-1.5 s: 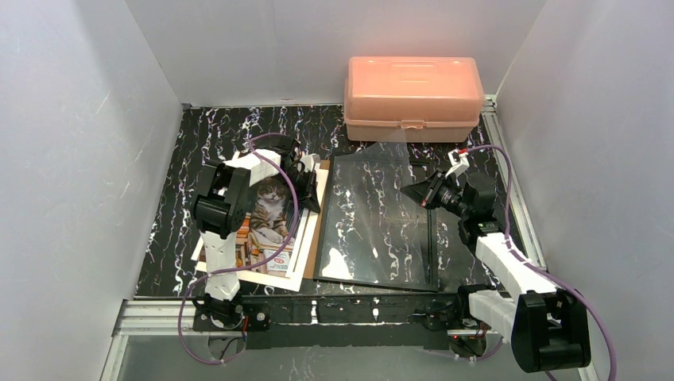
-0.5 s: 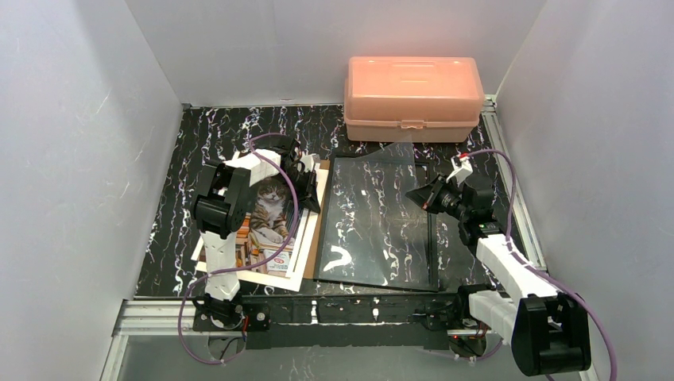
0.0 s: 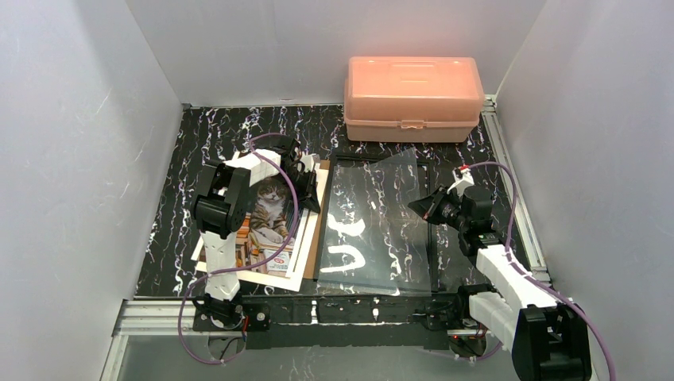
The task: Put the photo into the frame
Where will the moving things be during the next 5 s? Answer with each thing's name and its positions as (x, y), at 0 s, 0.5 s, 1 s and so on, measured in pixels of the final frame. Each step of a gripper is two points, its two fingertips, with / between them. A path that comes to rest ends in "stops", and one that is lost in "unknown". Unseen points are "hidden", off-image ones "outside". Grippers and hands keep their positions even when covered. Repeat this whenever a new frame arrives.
right gripper: (408, 203)/(410, 206) (409, 200)/(411, 203) (410, 197)/(412, 200) (411, 194)/(413, 197) (411, 192)/(413, 195) (411, 190)/(413, 193) (410, 189)/(412, 192) (408, 187)/(410, 190) (408, 190)/(413, 196) (407, 194)/(416, 204) (408, 194)/(415, 203)

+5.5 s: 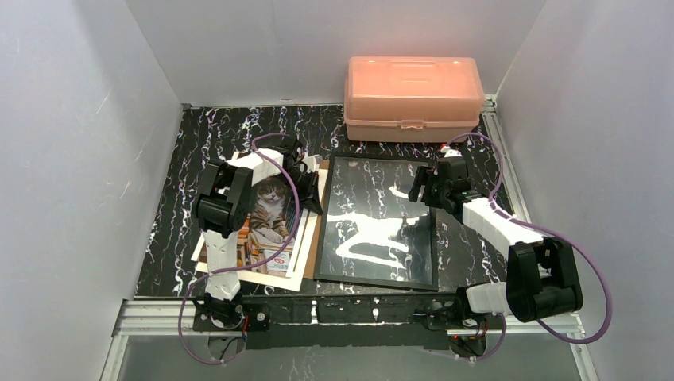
left gripper: (321, 214)/(315, 211) (321, 213)/(315, 210) (321, 211)/(315, 208) (321, 209)/(315, 207) (321, 209)/(315, 207) (321, 209)/(315, 207) (321, 209)/(315, 207) (321, 209)/(315, 207) (321, 209)/(315, 207) (321, 209)/(315, 207) (311, 203)/(304, 200)
right gripper: (410, 195)/(414, 202) (407, 188)/(412, 195) (403, 181)/(411, 188) (402, 183)/(410, 190) (400, 166)/(407, 173) (396, 168)/(404, 174) (392, 169)/(400, 175) (388, 170)/(396, 176) (387, 166)/(395, 171) (387, 161)/(395, 166) (369, 195)/(375, 201)

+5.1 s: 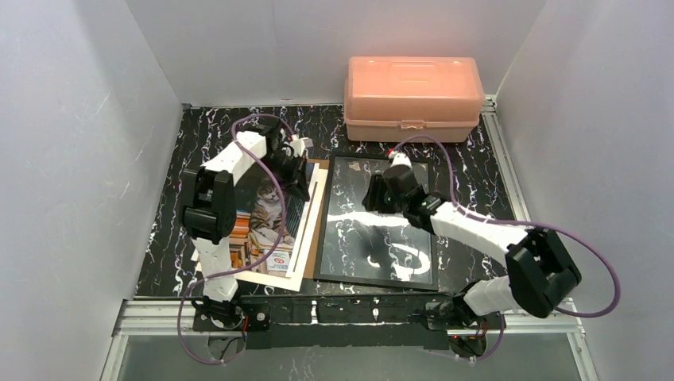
left gripper: (309, 201)/(301, 198) (280, 201)/(272, 197) (258, 197)/(250, 193) (236, 192)/(227, 190) (213, 187)/(205, 186) (213, 210)/(206, 208) (214, 227)/(207, 223) stops
right gripper: (364, 204)/(370, 211) (395, 252)/(401, 260) (360, 244)/(365, 252) (326, 236)/(329, 244) (291, 228)/(293, 236) (304, 224)/(309, 232) (312, 215)/(320, 221) (312, 193)/(320, 199) (312, 178)/(319, 184) (308, 177)/(317, 182) (306, 183)/(315, 188)

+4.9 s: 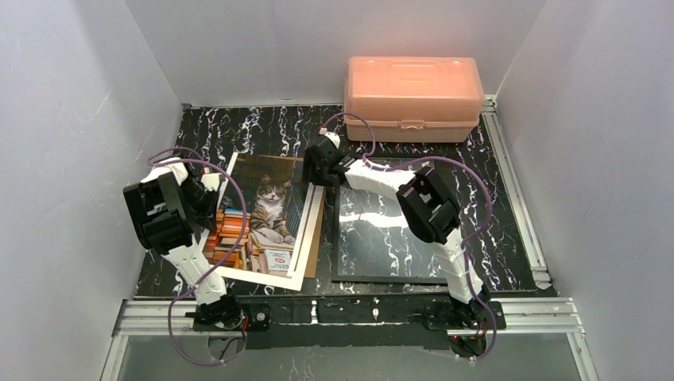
right gripper: (304, 180)/(313, 185) (309, 192)/(318, 196) (307, 205)/(318, 210) (305, 214)/(318, 219) (306, 216)/(320, 223) (307, 216)/(320, 224) (300, 213)/(316, 220) (289, 208)/(304, 217) (294, 229)/(309, 238) (293, 267)/(307, 274) (292, 278)/(304, 283)

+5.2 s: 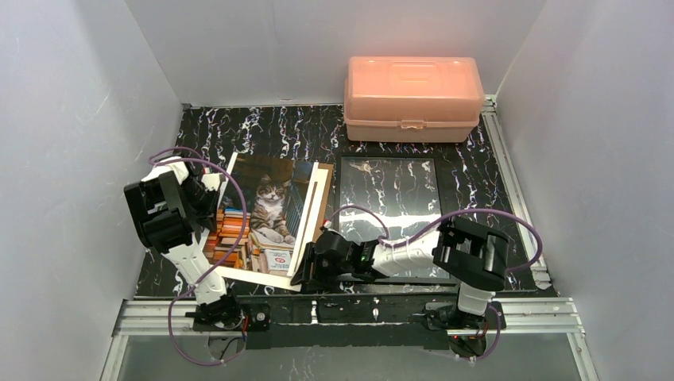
cat photo: (260, 213) (260, 213) (260, 209) (259, 207) (258, 205) (257, 203) (256, 201) (254, 197) (255, 204) stops
cream mat border: (264, 219) (264, 219) (262, 216) (261, 213) (261, 210) (260, 208) (258, 205) (256, 199) (257, 204) stops
right gripper: (292, 282)/(303, 287) (289, 278)/(301, 286) (281, 274)/(292, 282) (280, 267)/(289, 275) (279, 259)/(287, 266) (277, 250)/(283, 256) (275, 242)/(280, 246) (266, 225)/(269, 229) (268, 229)/(272, 232) (279, 235)/(282, 239) (279, 228)/(282, 232)

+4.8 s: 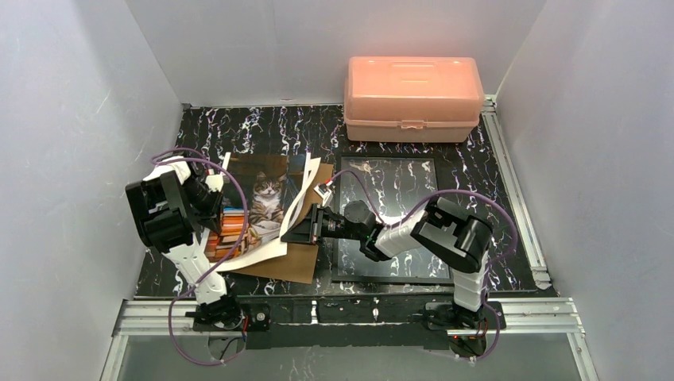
cat photo: (256, 206) (254, 204) (260, 210) (271, 206) (291, 220) (301, 232) (298, 237) (296, 242) stops
cream mat border: (259, 207) (256, 203) (267, 211) (276, 195) (294, 205) (318, 214) (324, 221) (329, 228) (333, 233) stops
left gripper: (220, 234)/(213, 228) (223, 222)/(216, 218) (222, 219)/(215, 215) (218, 200)/(210, 197) (220, 200)/(211, 197) (245, 180)/(231, 180) (246, 196)/(233, 197) (246, 213)/(235, 215) (246, 230)/(235, 233) (245, 234)/(234, 238) (245, 235)/(234, 239)
right gripper: (280, 238)/(283, 241) (277, 210)/(280, 214) (298, 219)/(302, 222) (293, 178)/(298, 182) (324, 167)/(329, 172) (339, 165)/(344, 171) (340, 175)/(346, 180) (341, 186)/(348, 190) (341, 195)/(347, 198) stops

